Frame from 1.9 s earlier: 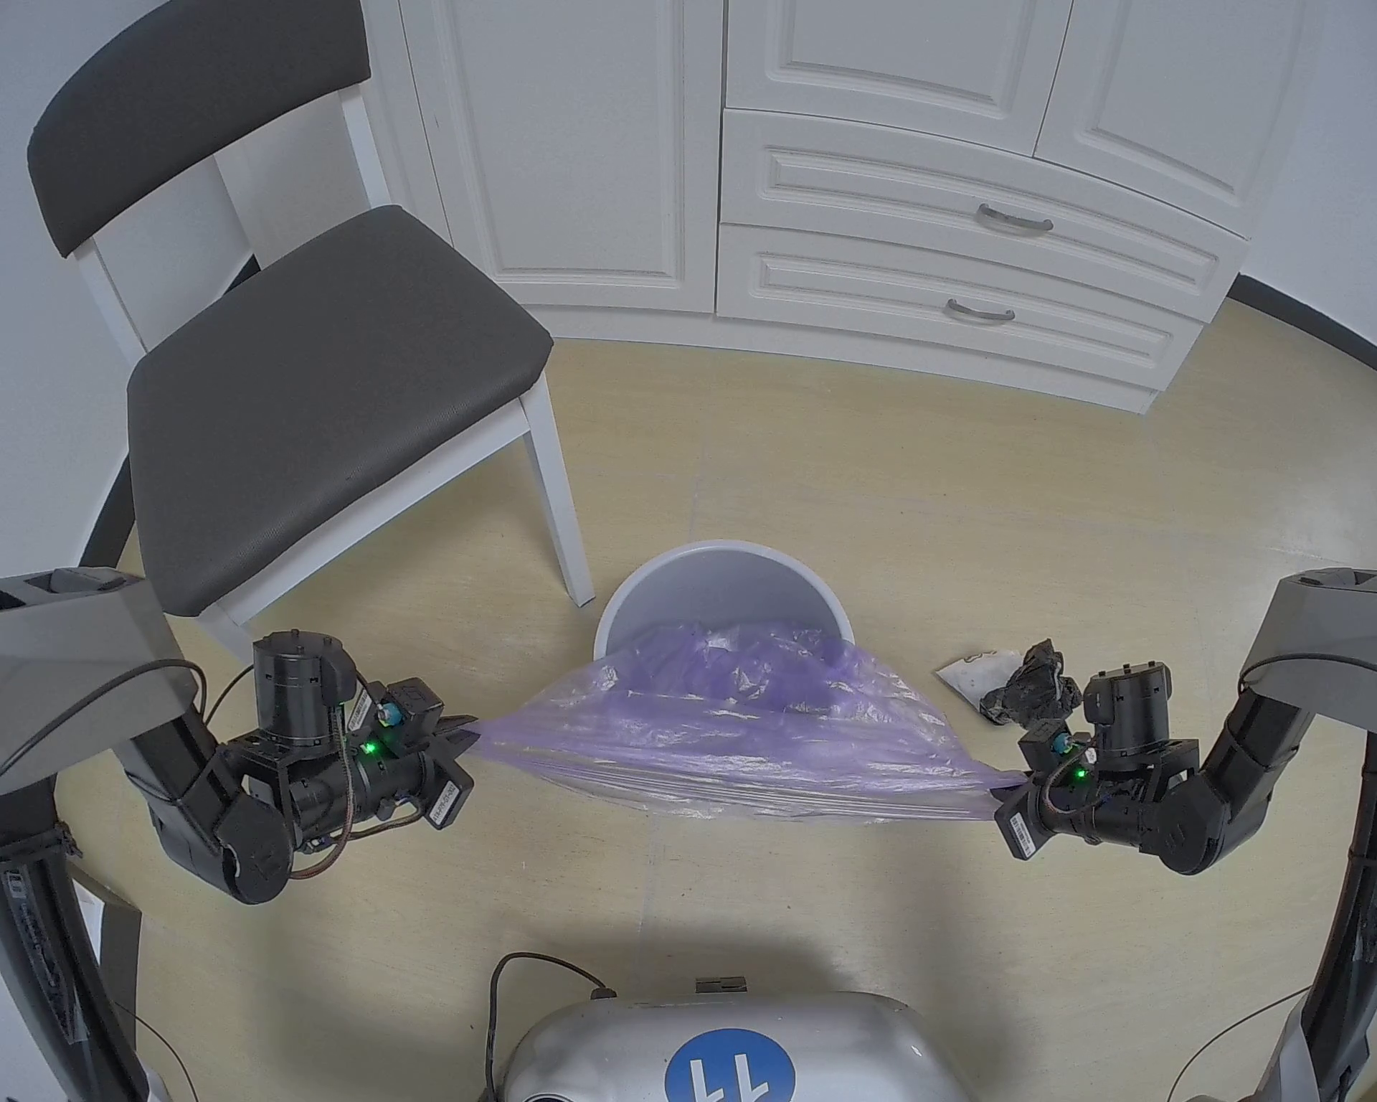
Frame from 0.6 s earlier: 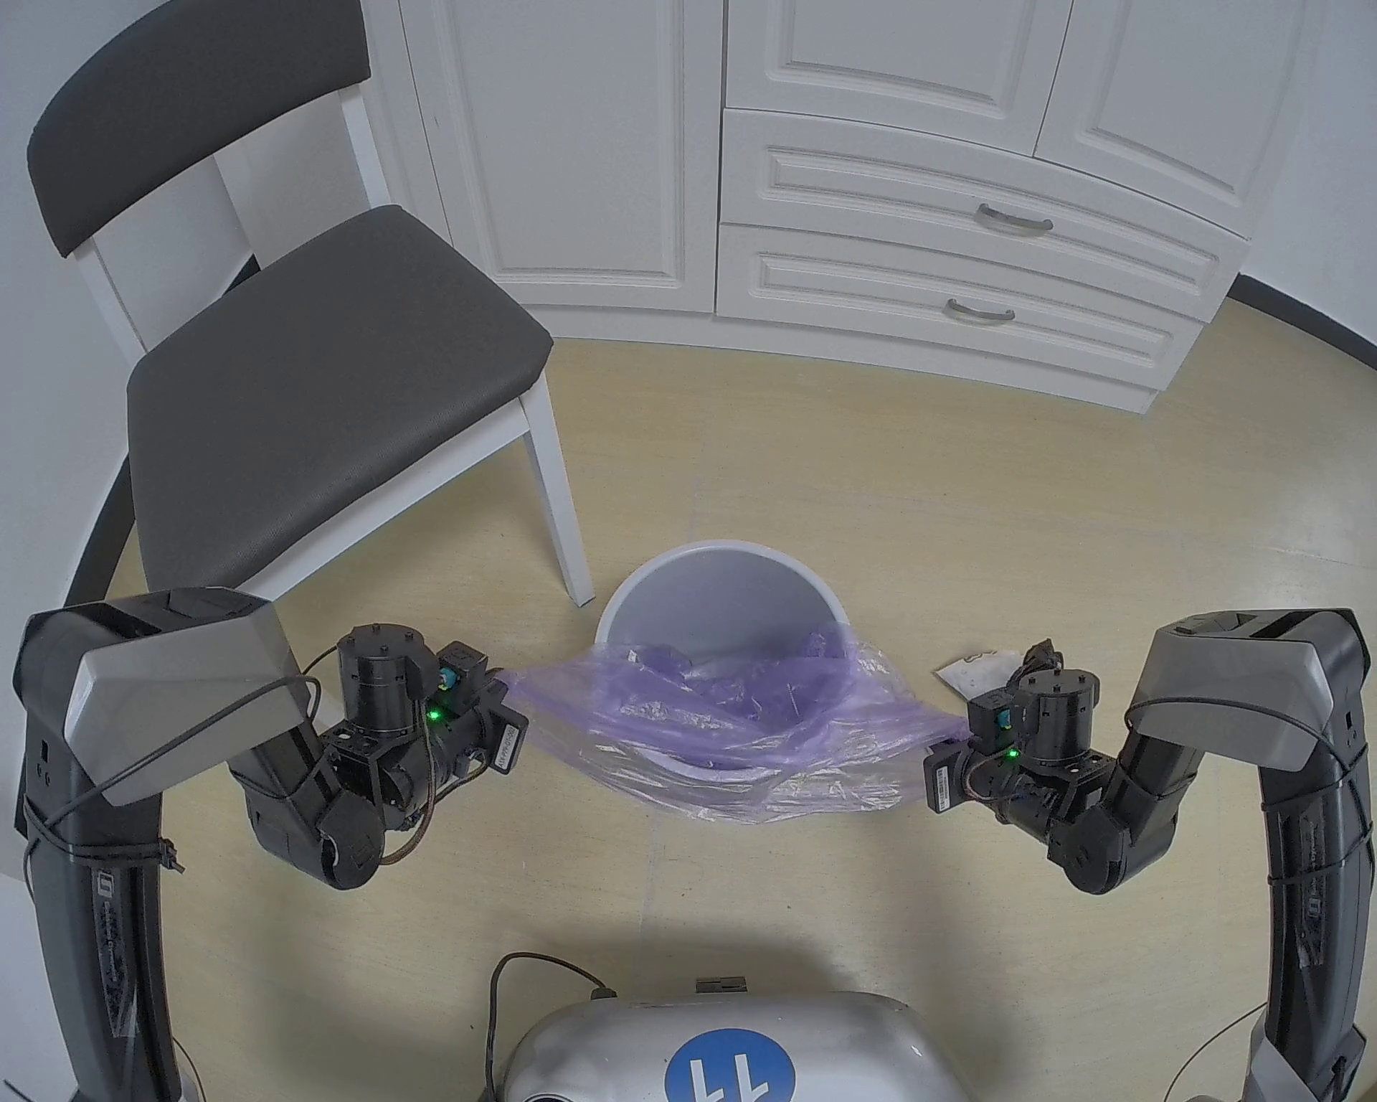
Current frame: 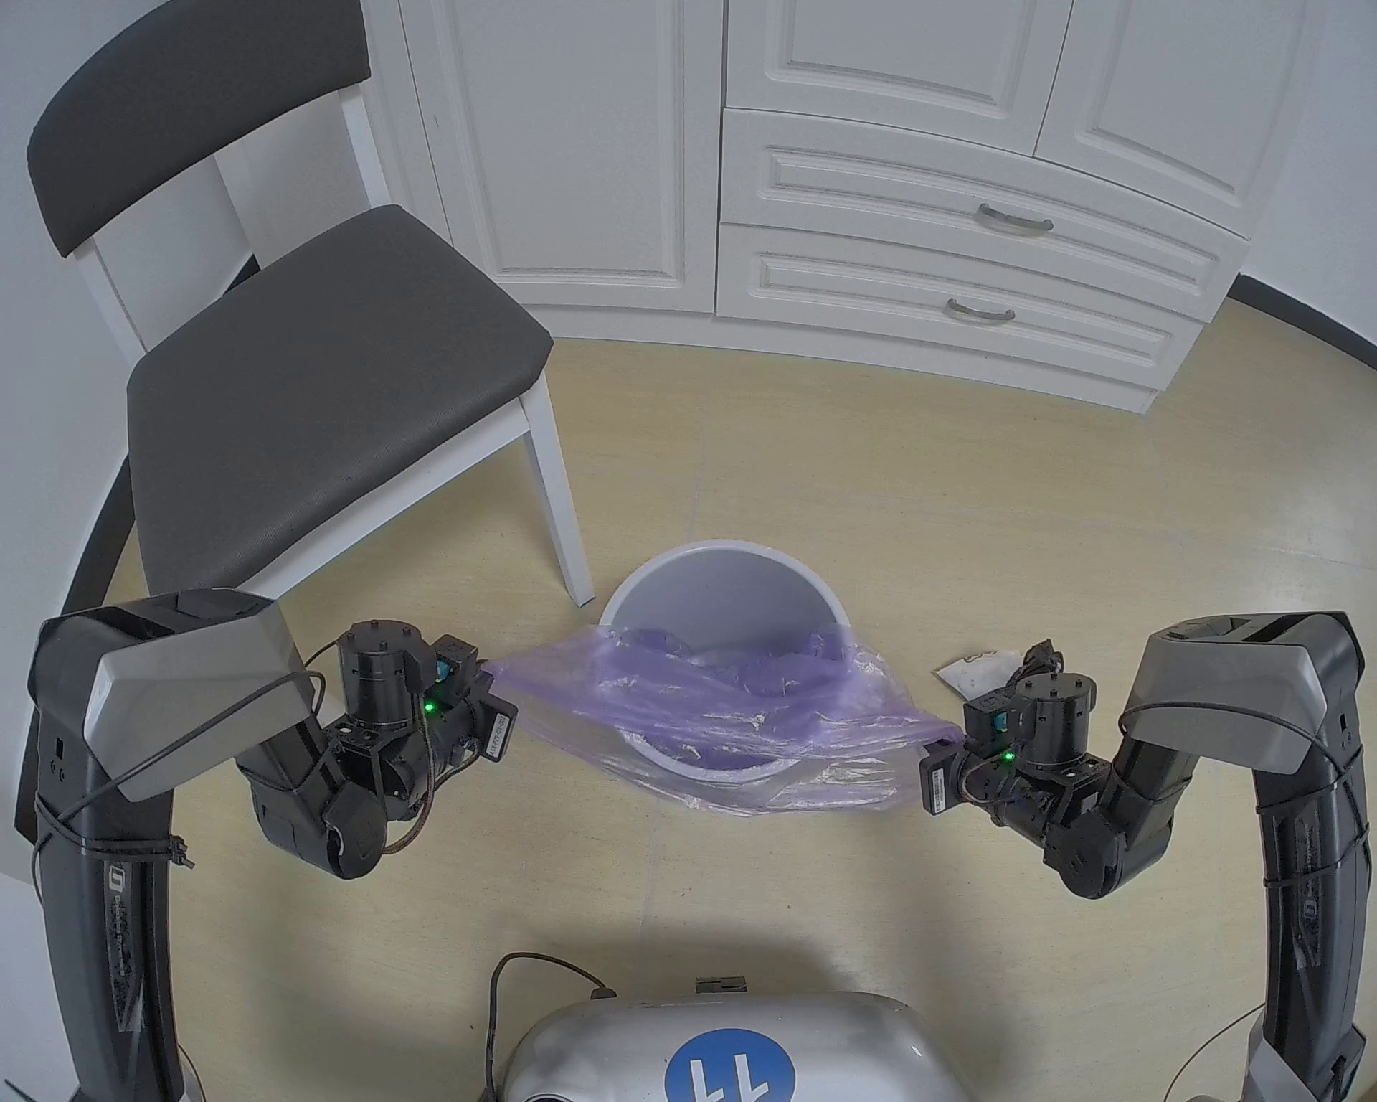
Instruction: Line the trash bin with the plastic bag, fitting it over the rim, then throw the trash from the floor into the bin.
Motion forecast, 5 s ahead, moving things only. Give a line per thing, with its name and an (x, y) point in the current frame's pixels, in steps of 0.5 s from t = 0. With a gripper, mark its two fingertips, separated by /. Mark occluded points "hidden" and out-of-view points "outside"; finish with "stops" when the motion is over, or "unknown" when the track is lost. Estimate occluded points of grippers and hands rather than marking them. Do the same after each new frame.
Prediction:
robot's left gripper: (484, 666)/(489, 669) (488, 667)/(493, 670) (488, 662)/(493, 664) (486, 667)/(491, 669) (482, 676)/(487, 678) (483, 656)/(489, 658) (445, 625)/(532, 656) (444, 619)/(536, 649) (430, 613)/(522, 641) stops
robot's right gripper: (928, 739)/(932, 737) (921, 742)/(942, 732) (907, 772)/(965, 718) (968, 791)/(997, 749) (986, 777)/(1013, 738) (968, 670)/(1045, 637) (898, 640)/(979, 566) (797, 622)/(852, 478) (714, 700)/(763, 558) (716, 760)/(752, 637) (720, 759)/(756, 644)

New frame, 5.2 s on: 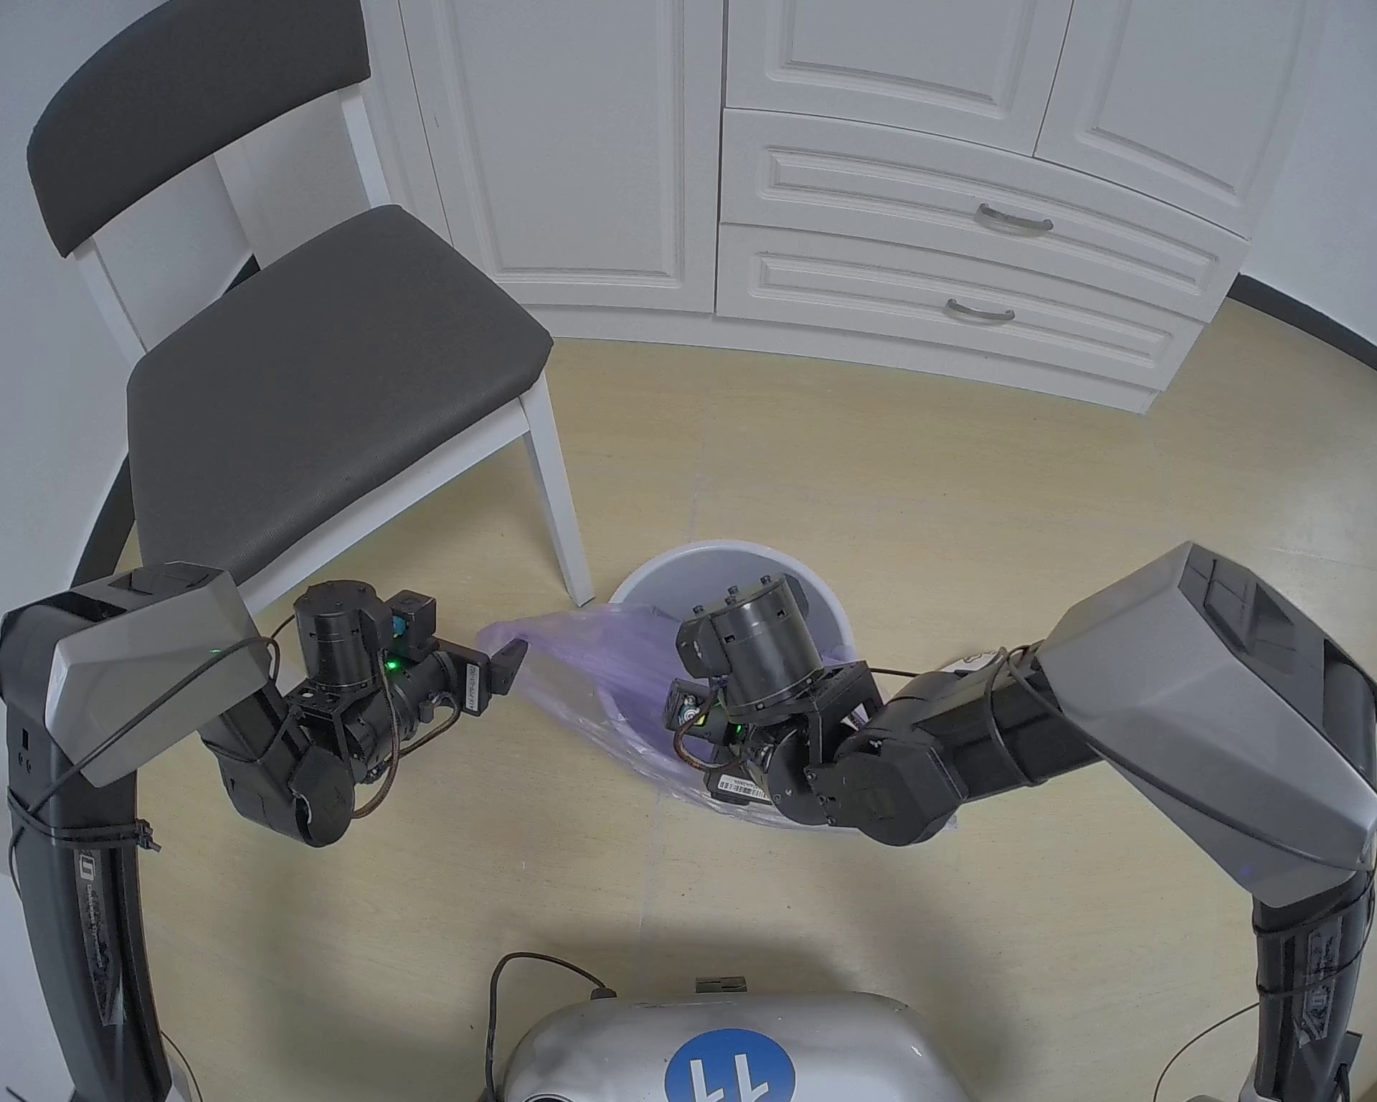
purple plastic bag: (723, 717) (721, 717) (719, 695) (724, 682) (728, 668) (734, 650) (733, 653) stops
robot's left gripper: (428, 610)/(520, 639) (426, 611)/(518, 638) (423, 608)/(515, 636) (423, 599)/(515, 626) (424, 588)/(515, 623) (416, 572)/(509, 609) (418, 572)/(511, 609) (423, 576)/(515, 613) (434, 555)/(528, 589) (458, 628)/(556, 652) (457, 592)/(564, 572)
robot's right gripper: (722, 755)/(757, 642) (745, 699)/(754, 672) (742, 618)/(744, 613) (773, 562)/(776, 557) (798, 535)/(801, 531) (837, 489)/(840, 486) (817, 506)/(887, 443) (803, 530)/(883, 451) (796, 581)/(908, 542) (795, 552)/(919, 541) (868, 548)/(984, 546)

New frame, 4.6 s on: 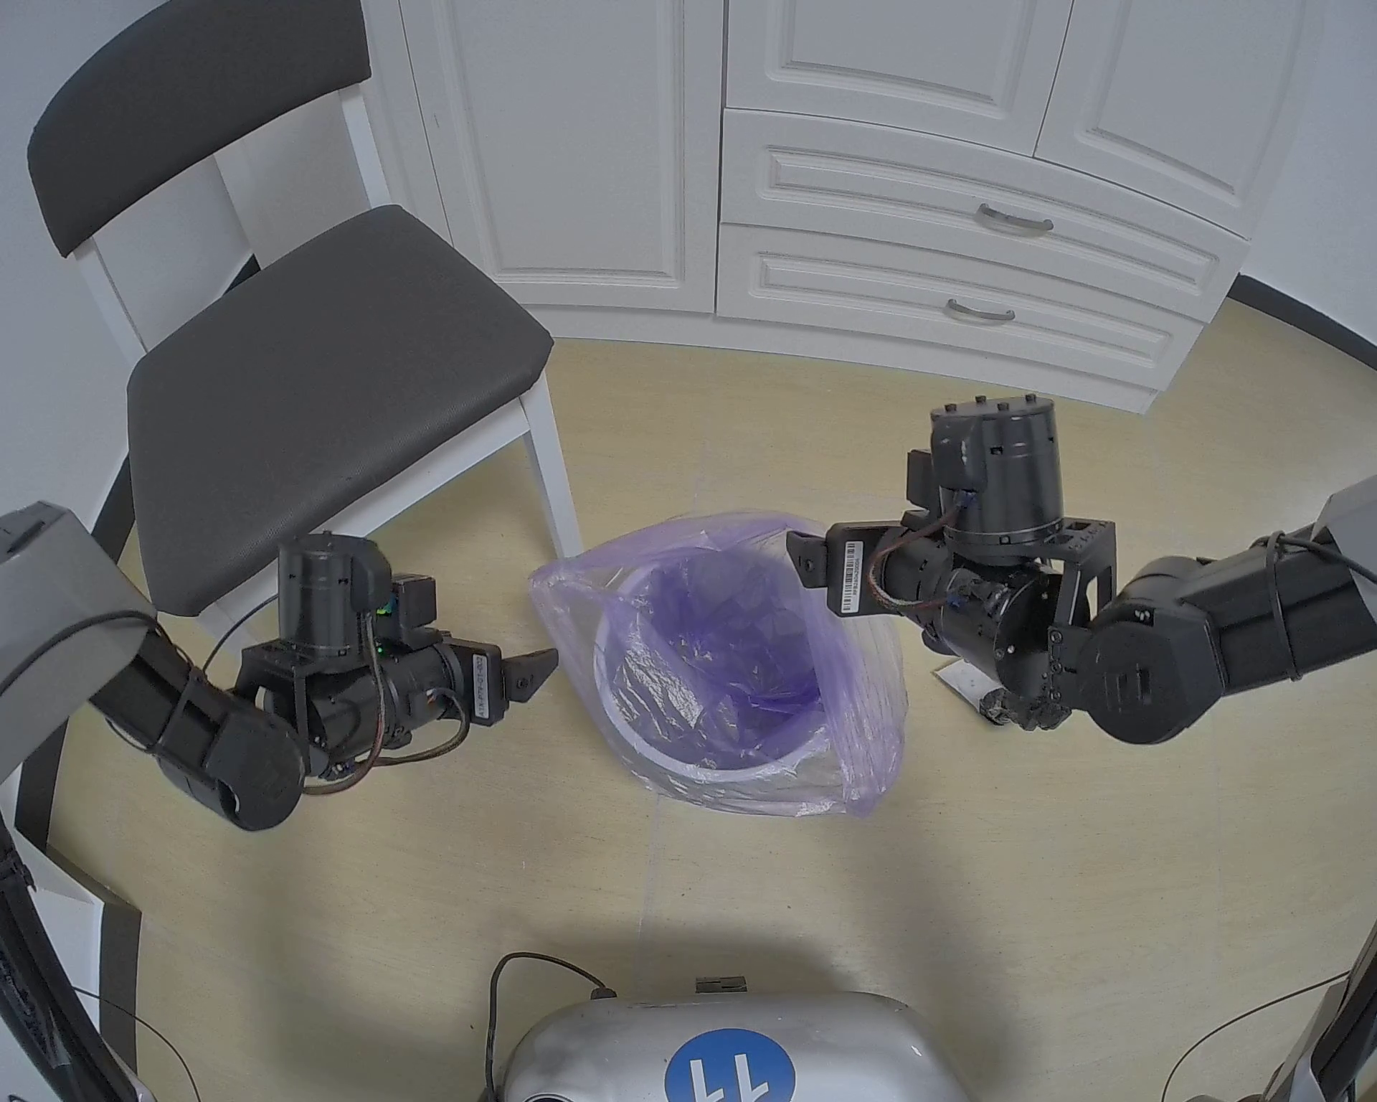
robot's left gripper: (448, 637)/(550, 653) (458, 602)/(565, 587) (467, 633)/(568, 624) (497, 575)/(594, 593) (488, 577)/(579, 598) (478, 590)/(568, 603) (479, 583)/(569, 590) (493, 571)/(582, 568) (504, 565)/(590, 559) (507, 579)/(591, 569) (504, 602)/(588, 594)
robot's right gripper: (800, 538)/(924, 533) (867, 552)/(981, 550) (843, 641)/(949, 628) (852, 647)/(955, 637) (852, 645)/(954, 638) (884, 600)/(978, 608) (885, 589)/(971, 610) (870, 557)/(949, 596) (861, 559)/(937, 601) (858, 572)/(931, 614) (858, 601)/(931, 640)

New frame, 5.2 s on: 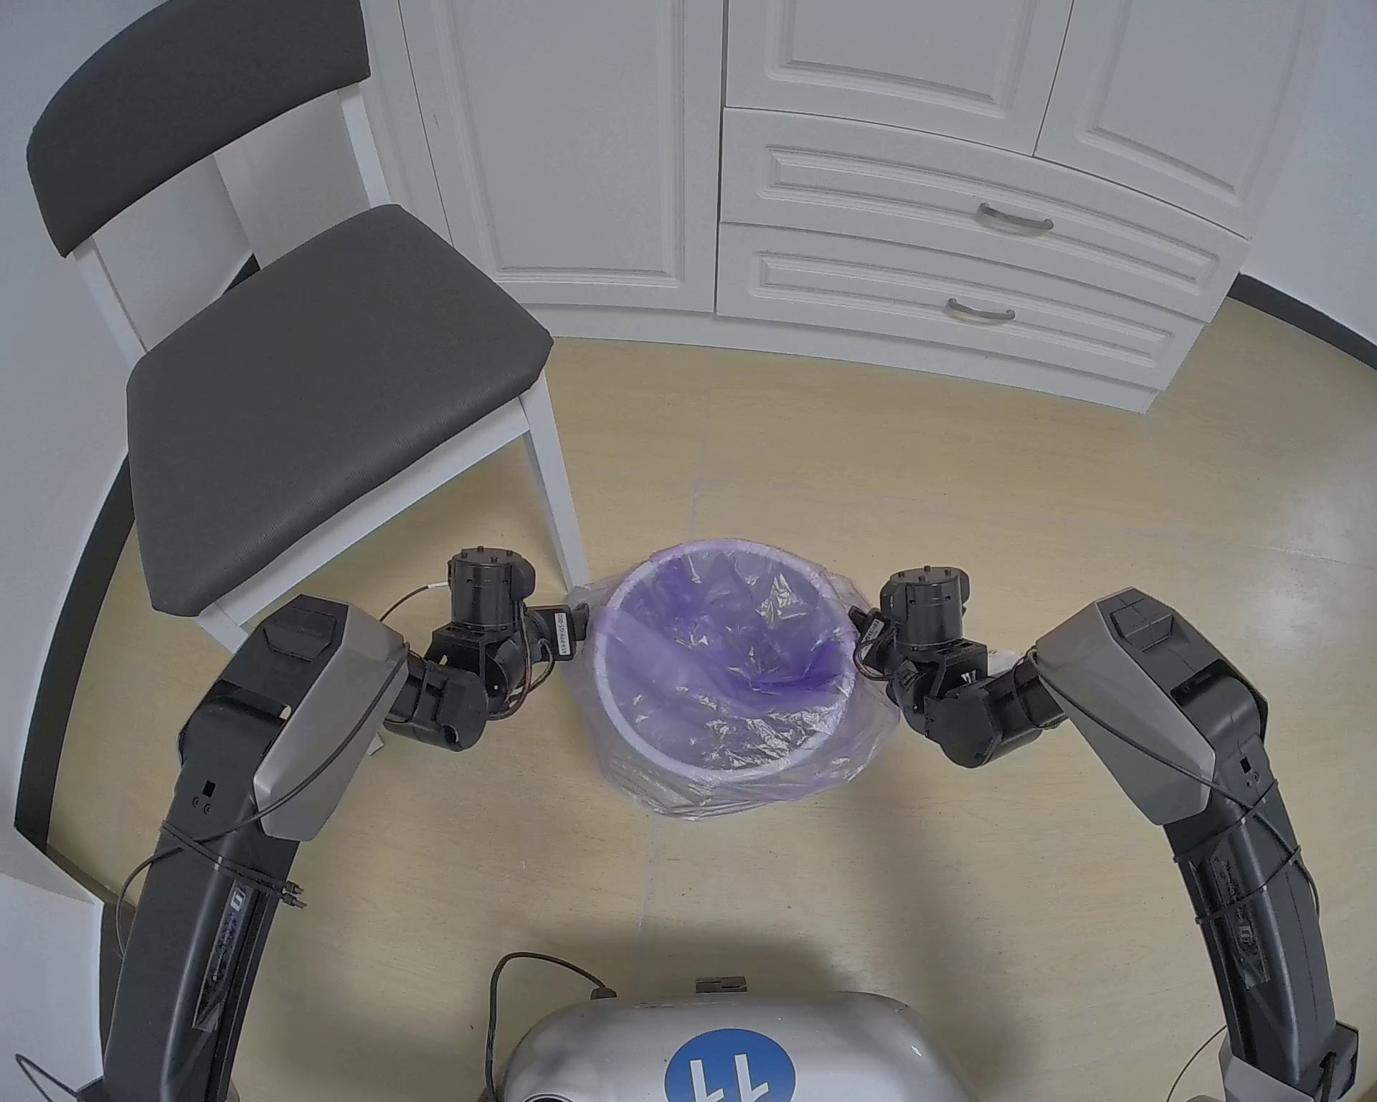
robot's left gripper: (497, 613)/(581, 608) (484, 618)/(570, 618) (478, 650)/(566, 677) (488, 675)/(574, 706) (480, 662)/(567, 693) (512, 619)/(609, 647) (552, 554)/(657, 587) (636, 584)/(733, 634) (649, 601)/(733, 658) (595, 618)/(670, 691) (534, 632)/(615, 707)
robot's right gripper: (858, 614)/(932, 651) (865, 604)/(940, 642) (891, 661)/(978, 670) (868, 700)/(950, 712) (849, 732)/(934, 738) (869, 758)/(961, 736) (908, 730)/(1001, 699) (975, 690)/(1066, 650) (993, 683)/(1083, 641) (1003, 697)/(1090, 651) (1006, 704)/(1092, 656)

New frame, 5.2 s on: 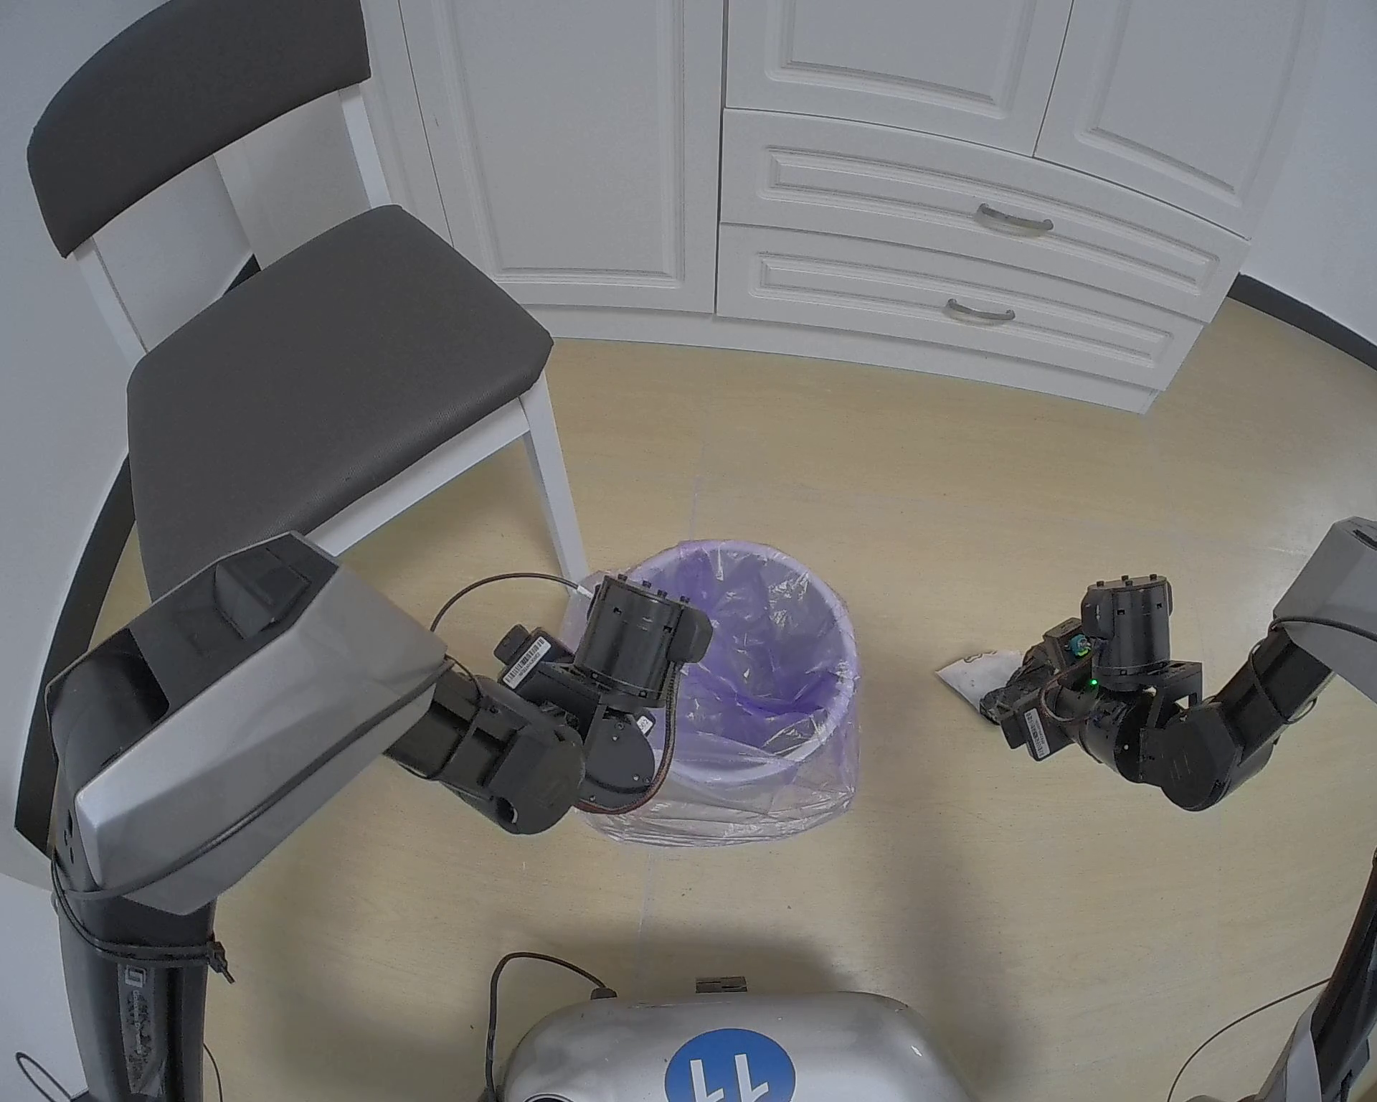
robot's left gripper: (520, 636)/(607, 704) (486, 698)/(584, 749) (486, 711)/(588, 726) (476, 682)/(584, 686) (448, 667)/(557, 672) (432, 681)/(536, 687) (443, 721)/(542, 730) (491, 702)/(586, 708) (487, 712)/(578, 707) (444, 760)/(541, 761) (394, 731)/(499, 736)
robot's right gripper: (1005, 708)/(1091, 659) (995, 719)/(1080, 670) (980, 716)/(1065, 669) (956, 732)/(1039, 684) (884, 682)/(969, 673) (846, 711)/(923, 712) (841, 748)/(919, 747) (840, 754)/(920, 751) (868, 765)/(945, 728) (872, 777)/(920, 700) (842, 819)/(871, 738)

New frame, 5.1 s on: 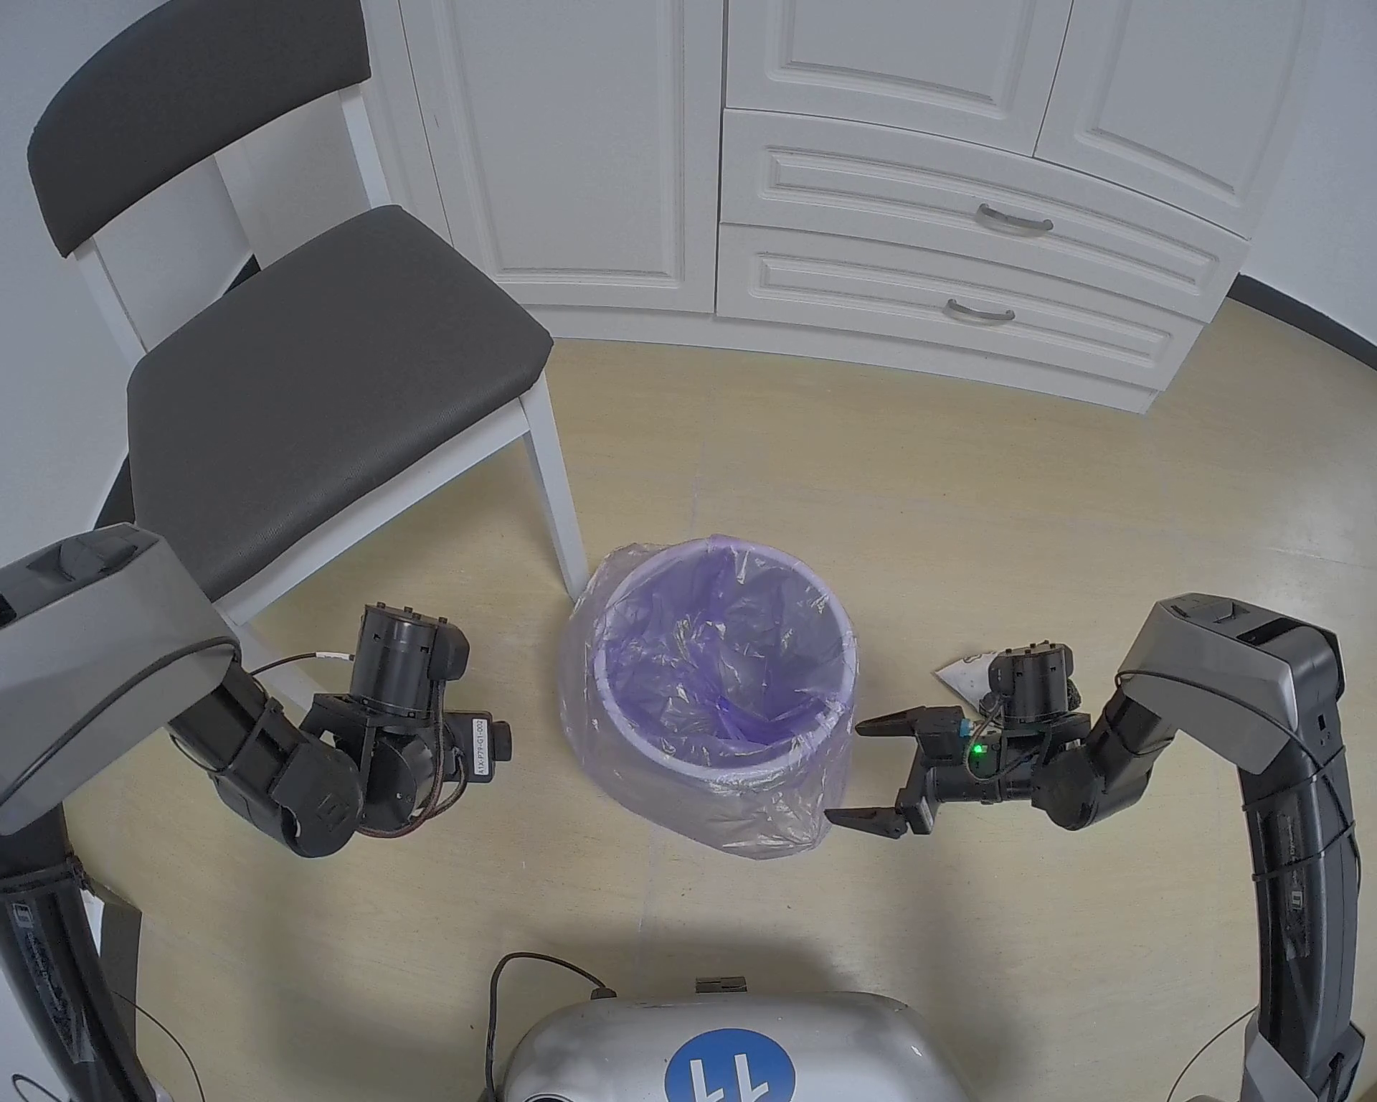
robot's left gripper: (391, 723)/(497, 727) (379, 718)/(487, 722) (362, 726)/(471, 729) (356, 738)/(463, 739) (336, 752)/(443, 752) (353, 760)/(461, 762) (423, 667)/(518, 659) (482, 682)/(568, 679) (512, 706)/(595, 706) (428, 714)/(510, 709) (410, 627)/(498, 611)
robot's right gripper: (831, 814)/(859, 733) (805, 786)/(820, 742) (836, 743)/(837, 740) (841, 749)/(843, 746) (858, 790)/(886, 727) (925, 760)/(974, 702) (921, 702)/(997, 670) (909, 703)/(987, 677) (872, 711)/(949, 699) (837, 716)/(913, 713) (809, 722)/(883, 726)

